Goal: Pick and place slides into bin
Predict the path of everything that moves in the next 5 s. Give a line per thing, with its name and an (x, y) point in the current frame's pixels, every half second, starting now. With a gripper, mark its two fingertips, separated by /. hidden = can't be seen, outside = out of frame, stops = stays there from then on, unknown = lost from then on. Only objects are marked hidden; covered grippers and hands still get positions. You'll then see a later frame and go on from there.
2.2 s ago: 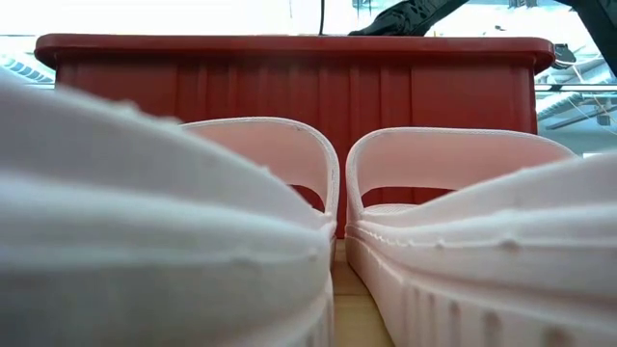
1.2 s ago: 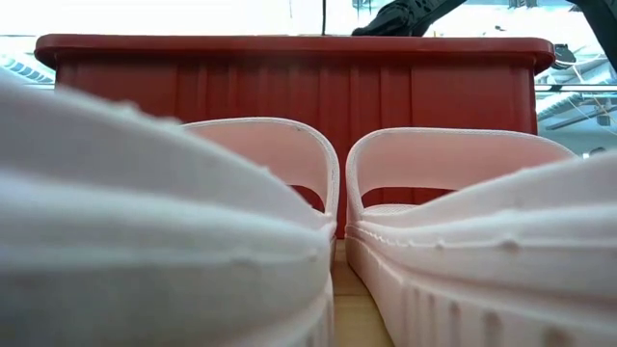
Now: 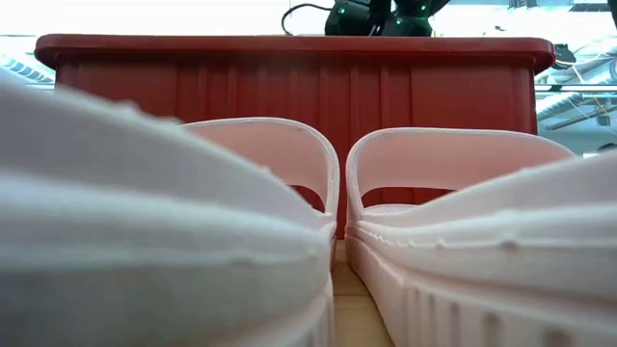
pink slide sandal: (169, 236) (169, 236) (169, 236) (169, 236) (169, 236) (169, 236) (169, 236) (169, 236) (169, 237) (172, 237) (175, 218)
left gripper: outside outside outside outside outside outside outside outside outside (243, 173)/(272, 152) (260, 180)/(273, 163)
right gripper: (343, 98)/(391, 106) (334, 47)/(385, 60) (329, 16)/(382, 32) outside outside outside outside outside outside outside outside

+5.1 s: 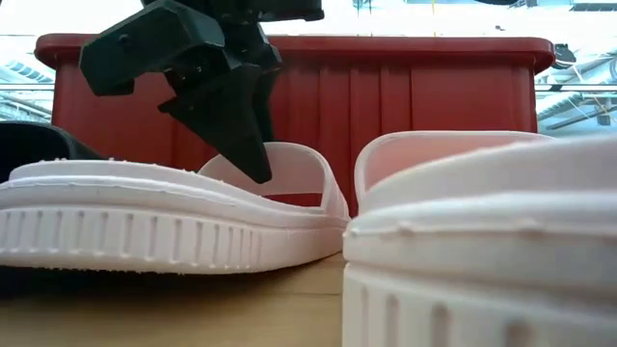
pink slide sandal: (175, 214) (168, 207) (231, 53) hidden hidden (249, 17) hidden hidden hidden hidden hidden
left gripper: (263, 181)/(274, 166) (259, 176)/(268, 164) outside outside outside outside (228, 79)/(241, 77) (229, 100)/(241, 97) (223, 128)/(235, 125) (213, 138)/(236, 136) (204, 133)/(241, 131)

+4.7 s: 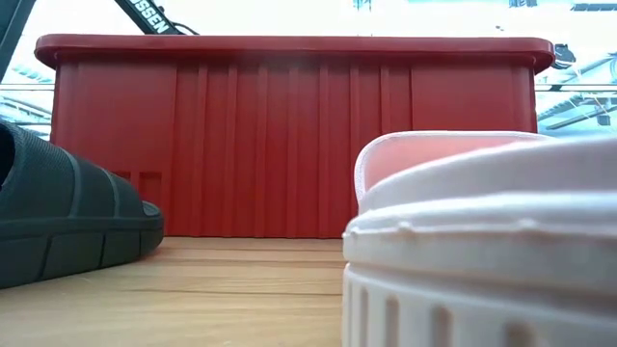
pink slide sandal: (490, 245) (490, 245) (490, 245) (490, 245) (490, 245) (490, 245) (494, 241) (501, 211) (499, 145) (496, 101) hidden
left gripper: (210, 139)/(239, 137) (201, 129)/(243, 127) (214, 77)/(264, 73) (190, 25)/(249, 18) outside outside outside outside outside outside outside
right gripper: outside outside outside outside outside outside (440, 75)/(457, 90) (435, 159)/(458, 172) (430, 160)/(436, 170) outside outside

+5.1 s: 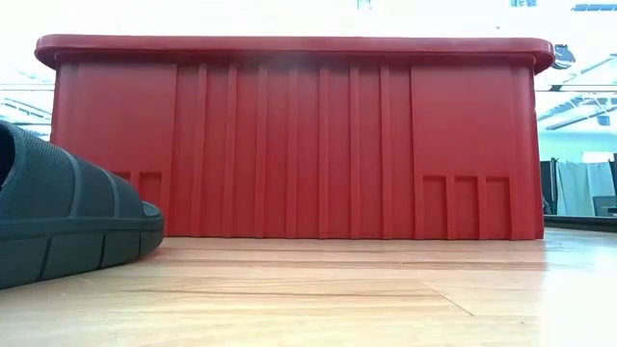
pink slide sandal: hidden hidden hidden (282, 19) (280, 58) hidden hidden hidden hidden hidden hidden
right gripper: outside outside outside (310, 40)/(320, 42) (303, 75)/(314, 77) (297, 104)/(309, 106) (292, 119)/(311, 121) (284, 118)/(318, 120) (275, 108)/(322, 113) (267, 75)/(319, 83) (271, 18)/(329, 26)

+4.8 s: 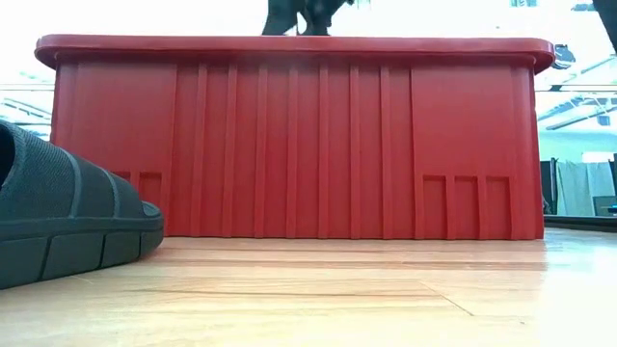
right gripper: (262, 48)/(316, 58) (275, 3)/(335, 10) outside (289, 0)/(335, 6) (289, 0)/(335, 3) (289, 0)/(335, 2) (289, 0)/(335, 2) (289, 0)/(335, 5) outside outside outside

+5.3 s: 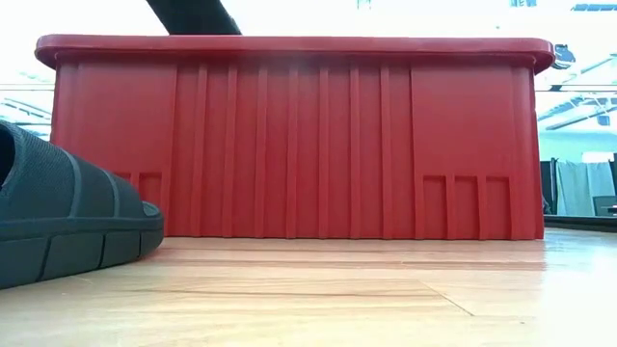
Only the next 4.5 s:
left gripper: outside (179, 85)/(193, 82) (177, 123)/(191, 120) (173, 135)/(188, 133) (170, 129)/(191, 127) (168, 120)/(196, 116) (166, 110)/(201, 106) (174, 64)/(193, 63) (179, 37)/(188, 38) outside

